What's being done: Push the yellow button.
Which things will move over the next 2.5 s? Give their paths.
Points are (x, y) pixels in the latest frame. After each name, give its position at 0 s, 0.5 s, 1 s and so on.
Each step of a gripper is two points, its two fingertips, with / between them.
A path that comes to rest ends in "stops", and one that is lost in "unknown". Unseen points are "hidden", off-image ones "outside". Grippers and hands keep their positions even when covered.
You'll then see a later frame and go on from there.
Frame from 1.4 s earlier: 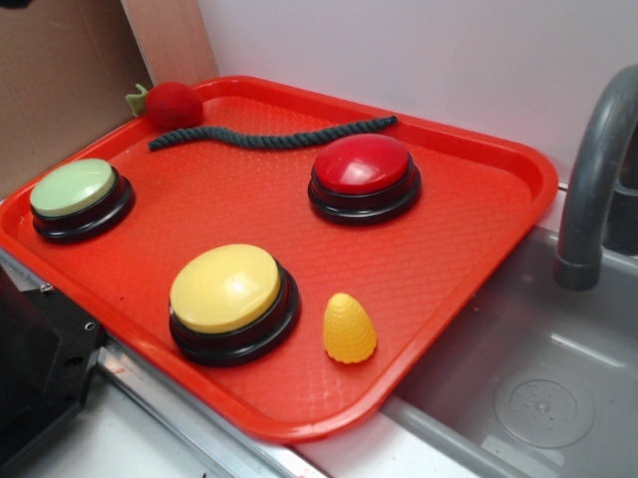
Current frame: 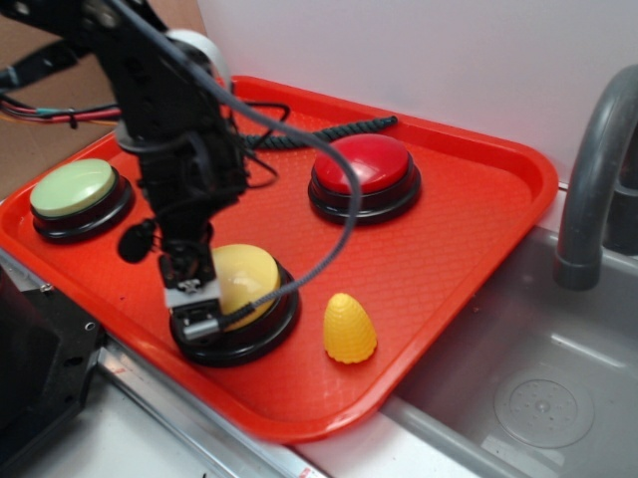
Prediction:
robot's right gripper: (207, 249)/(222, 311) (223, 247)/(241, 307) (215, 213)/(235, 270) (213, 182)/(235, 235) (190, 158)/(215, 205) (170, 123)/(200, 166)

